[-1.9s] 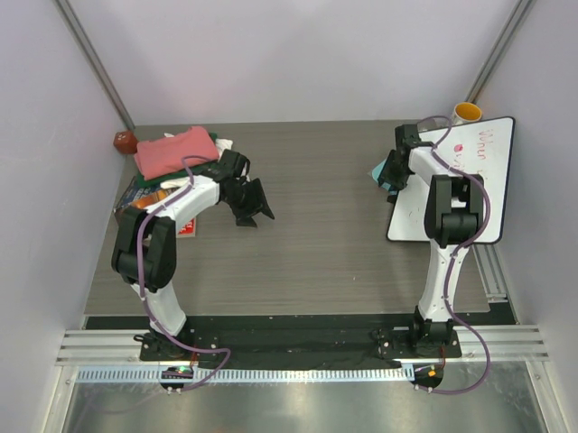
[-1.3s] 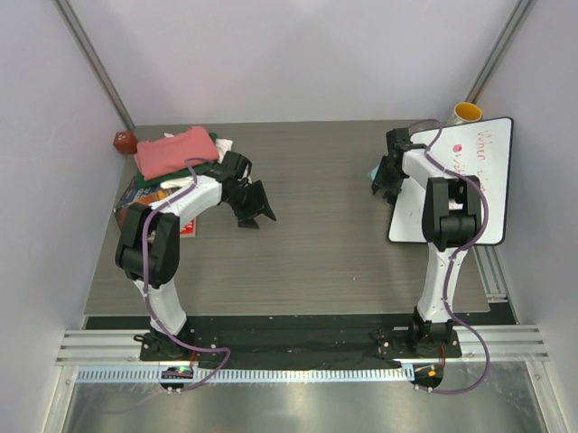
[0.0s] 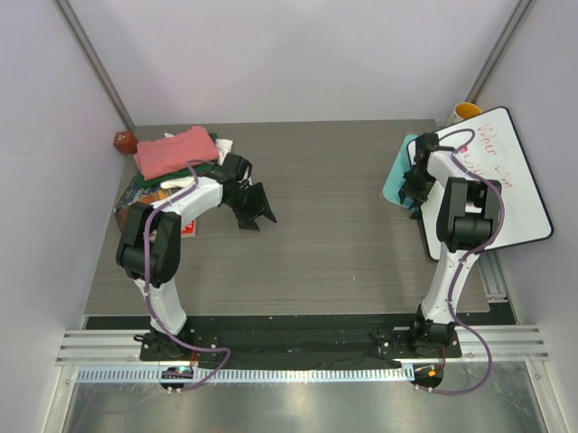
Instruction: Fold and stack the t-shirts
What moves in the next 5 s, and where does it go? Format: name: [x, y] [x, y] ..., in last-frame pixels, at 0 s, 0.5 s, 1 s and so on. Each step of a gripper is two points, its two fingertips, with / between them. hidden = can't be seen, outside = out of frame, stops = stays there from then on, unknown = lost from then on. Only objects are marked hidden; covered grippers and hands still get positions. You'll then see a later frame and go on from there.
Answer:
robot's left gripper: [260, 228]/[275, 220] [261, 228]/[275, 220] [262, 224]/[276, 216] [240, 192]/[252, 180] [179, 174]/[190, 158] [183, 185]/[194, 168] [184, 181]/[195, 164] [204, 187]/[215, 171] [210, 179]/[222, 164] [210, 177]/[222, 162] [213, 182]/[225, 167]
robot's right gripper: [402, 204]/[410, 207] [395, 203]/[404, 208] [353, 186]/[363, 190] [327, 190]/[337, 195] [324, 187]/[334, 193] [326, 196]/[336, 202] [328, 198]/[338, 204] [332, 201]/[342, 207] [327, 197]/[337, 202] [324, 188]/[334, 193] [328, 179]/[339, 184]

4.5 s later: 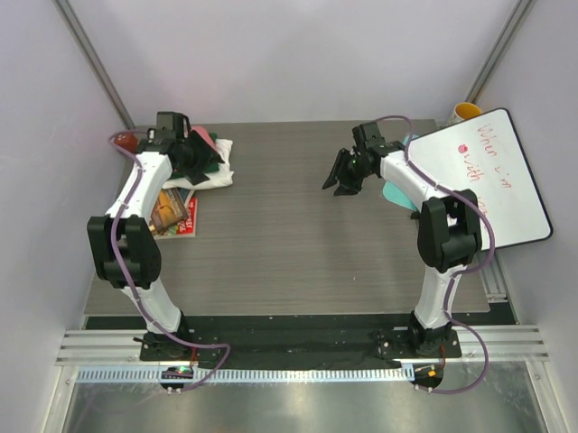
robot's left gripper: [210, 177]/[222, 162] [213, 182]/[225, 167] [223, 184]/[233, 168] [227, 179]/[238, 164] [223, 182]/[236, 167] [222, 181]/[235, 167] [212, 179]/[228, 164] [160, 169]/[173, 151] [160, 172]/[172, 153] [163, 176]/[175, 159] [165, 179]/[177, 164]
robot's right gripper: [324, 188]/[334, 194] [328, 179]/[338, 184] [330, 188]/[341, 193] [326, 189]/[337, 194] [328, 187]/[339, 192] [323, 187]/[333, 191] [320, 199]/[330, 204] [322, 197]/[332, 201] [324, 197]/[334, 201] stops

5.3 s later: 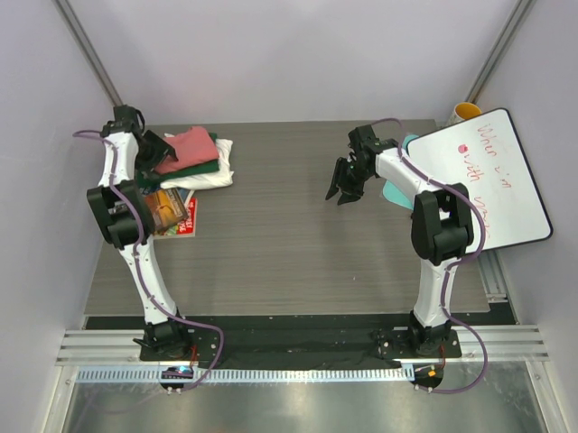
red t-shirt: [177, 152] [181, 152] [202, 157] [224, 163] [249, 169] [292, 170] [300, 176] [292, 200] [285, 221] stops
green t-shirt: [177, 162] [177, 162] [195, 168] [214, 174] [235, 181] [276, 191] [288, 206] [286, 223] [284, 238] stops
white t-shirt: [198, 164] [198, 164] [204, 167] [211, 171] [221, 174] [245, 179] [247, 178] stops
robot's left gripper: [164, 176]/[176, 160] [166, 174]/[173, 164] [169, 167]/[169, 167] [172, 134]/[172, 134] [251, 171]/[251, 171] [282, 161]/[282, 161] [287, 191]/[287, 191] [260, 222]/[281, 217] [177, 165]/[196, 151] [178, 179]/[192, 166] [162, 182]/[174, 169]
robot's right gripper: [327, 199]/[338, 203] [327, 199]/[338, 204] [327, 200]/[338, 204] [325, 201]/[336, 205] [327, 206]/[337, 210] [330, 206]/[341, 211] [345, 196]/[356, 202] [347, 195]/[357, 201] [348, 202]/[358, 208] [352, 209]/[363, 215] [353, 211]/[363, 217]

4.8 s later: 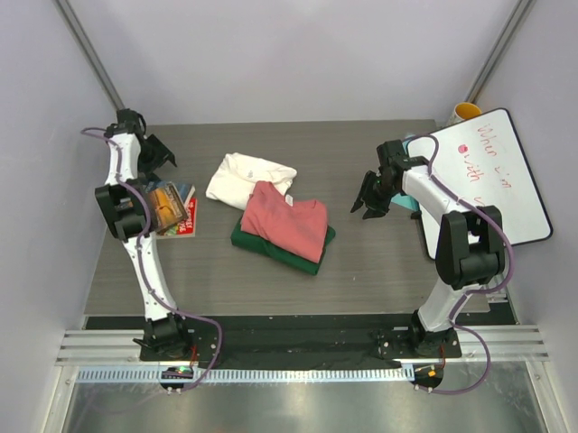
brown and orange book: [153, 214] [151, 215] [145, 235] [138, 250] [135, 258] [134, 259] [130, 263] [115, 273] stops
dark blue book: [155, 198] [157, 200] [162, 217] [163, 228] [163, 231] [163, 231] [161, 233] [149, 242] stops
red book: [169, 218] [169, 218] [167, 241] [162, 254] [161, 256] [161, 256] [160, 257] stops
robot's left gripper: [162, 179]/[175, 166] [164, 184]/[178, 173] [170, 206]/[184, 196] [174, 228]/[187, 218] [176, 237]/[190, 226] [178, 188]/[190, 177] [181, 221]/[193, 212] [181, 234]/[196, 223] [217, 184]/[232, 174] [239, 197]/[256, 187] [236, 220]/[254, 211]
robot's right gripper: [353, 211]/[363, 217] [353, 211]/[363, 217] [352, 211]/[362, 216] [349, 201]/[359, 207] [348, 201]/[358, 207] [349, 203]/[359, 209] [349, 203]/[359, 209] [348, 202]/[358, 208] [346, 199]/[359, 206] [341, 202]/[355, 210] [335, 208]/[348, 215]

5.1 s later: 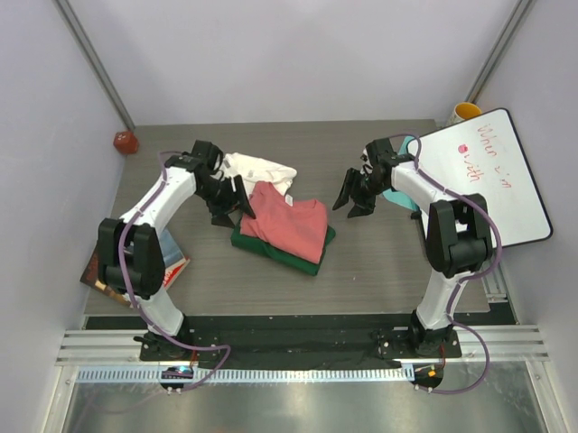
red t-shirt: [285, 221] [286, 226] [286, 230] [283, 223] [269, 201] [244, 174] [214, 163] [190, 165] [184, 166] [189, 162] [192, 161]
green t-shirt: [284, 238] [284, 242] [283, 246] [280, 238] [267, 214] [244, 187] [215, 175] [192, 178] [186, 179] stops
white t-shirt: [249, 181] [249, 181] [250, 181] [251, 175] [242, 160] [227, 140] [213, 133] [205, 136] stops
robot's left gripper: [237, 226]/[255, 217] [248, 239]/[266, 232] [246, 250]/[265, 244] [257, 248]/[258, 248] [244, 225]/[245, 224] [219, 186]/[220, 185] [187, 179]/[188, 178] [163, 185]/[164, 184] [156, 183]/[157, 183] [158, 158]/[158, 157] [163, 150]/[166, 145]
robot's right gripper: [335, 209]/[348, 216] [335, 211]/[348, 218] [325, 226]/[340, 233] [315, 234]/[316, 234] [297, 205]/[298, 205] [294, 198]/[296, 199] [311, 197]/[314, 198] [314, 197]/[316, 198] [316, 199]/[319, 200] [318, 200]/[320, 201] [322, 201]/[324, 202]

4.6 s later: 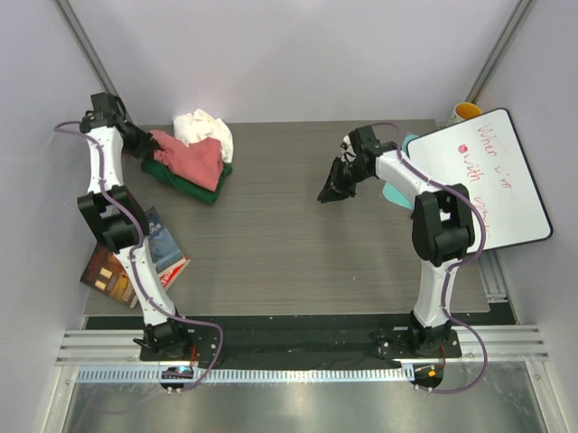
red t-shirt: [191, 161] [192, 161] [241, 170] [290, 180] [305, 204] [310, 230] stops
robot's left gripper: [159, 154]/[162, 150] [166, 146]/[166, 146] [180, 136]/[181, 135] [278, 155]/[278, 155] [294, 230]/[306, 226] [268, 218]/[281, 213] [260, 223]/[271, 219] [232, 212]/[242, 206] [233, 219]/[243, 214] stops
robot's right gripper: [319, 199]/[321, 201] [323, 202]/[325, 204] [325, 203]/[328, 205] [332, 202]/[334, 204] [350, 192]/[357, 198] [346, 179]/[358, 188] [296, 160]/[309, 167] [289, 190]/[302, 196] [278, 206]/[291, 211] [275, 199]/[289, 204] [282, 203]/[296, 207]

